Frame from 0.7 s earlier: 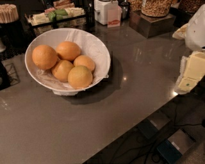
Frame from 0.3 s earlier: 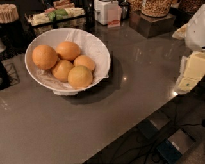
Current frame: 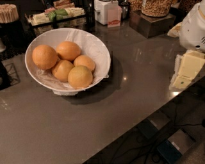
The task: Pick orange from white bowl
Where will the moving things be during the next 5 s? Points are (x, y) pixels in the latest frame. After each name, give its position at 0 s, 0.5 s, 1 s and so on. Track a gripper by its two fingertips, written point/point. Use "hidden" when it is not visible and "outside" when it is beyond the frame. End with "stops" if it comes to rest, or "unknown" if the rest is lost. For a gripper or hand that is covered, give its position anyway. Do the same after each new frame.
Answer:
robot gripper: (174, 89)/(169, 34) (154, 84)/(148, 30) (139, 80)/(132, 27) (126, 76)/(119, 26) (115, 73)/(108, 22) (103, 70)/(97, 19) (87, 68)/(83, 18) (81, 69)/(77, 21) (75, 70)/(71, 24) (65, 76)/(62, 31) (62, 74)/(57, 30)

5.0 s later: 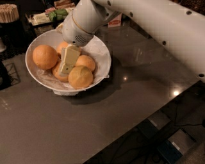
large orange: (45, 57) (45, 57) (45, 57) (45, 57) (45, 57) (45, 57) (45, 57) (45, 57) (45, 57) (45, 56) (48, 54)
robot gripper: (62, 74)/(57, 30) (58, 74)/(52, 31) (54, 74)/(46, 32) (50, 73)/(43, 38) (47, 71)/(41, 42) (46, 71)/(41, 44) (44, 70)/(41, 46) (44, 70)/(41, 46) (44, 70)/(41, 46) (45, 70)/(41, 45) (47, 67)/(44, 43)

